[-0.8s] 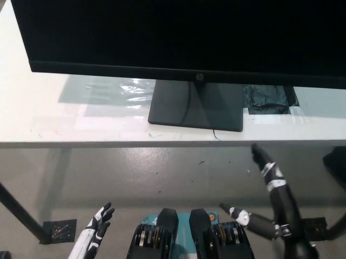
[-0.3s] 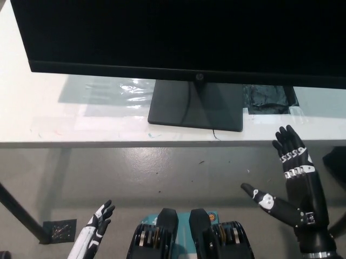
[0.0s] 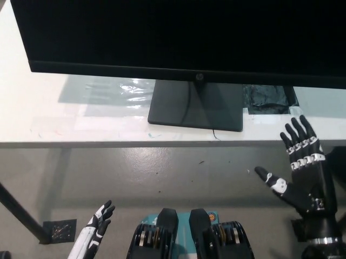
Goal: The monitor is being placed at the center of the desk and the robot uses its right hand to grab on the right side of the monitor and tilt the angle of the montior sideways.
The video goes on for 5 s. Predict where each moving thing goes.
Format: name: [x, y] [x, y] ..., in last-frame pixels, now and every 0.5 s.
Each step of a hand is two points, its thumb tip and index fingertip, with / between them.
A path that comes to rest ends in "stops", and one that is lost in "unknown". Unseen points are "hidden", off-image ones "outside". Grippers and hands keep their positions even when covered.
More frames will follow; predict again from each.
left robot hand: [109, 221]/[110, 201] [109, 221]/[110, 202] [109, 221]/[110, 202] [109, 221]/[111, 201] [109, 219]/[111, 200] [109, 218]/[110, 199] [109, 218]/[110, 198] [109, 215]/[110, 196] [110, 212]/[110, 193] stops
right robot hand: [256, 169]/[302, 117] [283, 127]/[318, 99] [299, 97]/[317, 88] [300, 88]/[300, 83] [297, 83]/[289, 80] [294, 75]/[285, 78] [296, 66]/[287, 72] [291, 60]/[282, 68] [292, 54]/[281, 63] [296, 68]/[289, 70] [314, 125]/[316, 112]

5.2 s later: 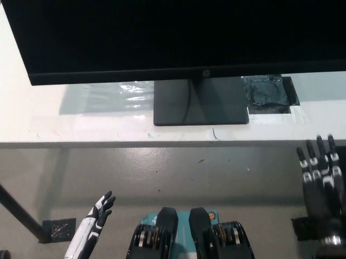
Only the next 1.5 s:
right robot hand: [323, 156]/[330, 136] [279, 201]/[306, 162] [240, 217]/[271, 173] [224, 222]/[253, 173]

